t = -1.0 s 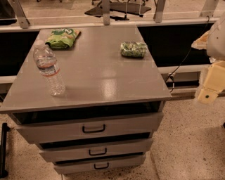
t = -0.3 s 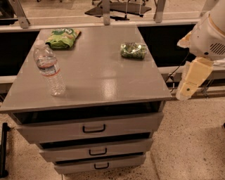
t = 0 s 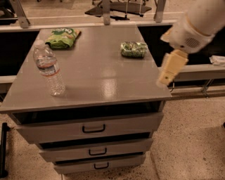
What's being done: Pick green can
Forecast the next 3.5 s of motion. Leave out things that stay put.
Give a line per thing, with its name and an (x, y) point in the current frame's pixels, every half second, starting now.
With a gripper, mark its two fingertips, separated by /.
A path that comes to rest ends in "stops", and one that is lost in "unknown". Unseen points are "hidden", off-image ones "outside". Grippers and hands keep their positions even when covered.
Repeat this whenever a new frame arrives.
green can: (134, 50) (134, 50) (134, 50) (134, 50) (133, 51) (133, 48) (128, 43) (121, 36)
robot gripper: (161, 85)/(160, 77) (140, 68)/(139, 60) (128, 60)/(128, 52) (124, 58)/(125, 49) (124, 60)/(125, 50) (125, 55)/(126, 47) (121, 49)/(122, 41) (113, 41)/(114, 33)

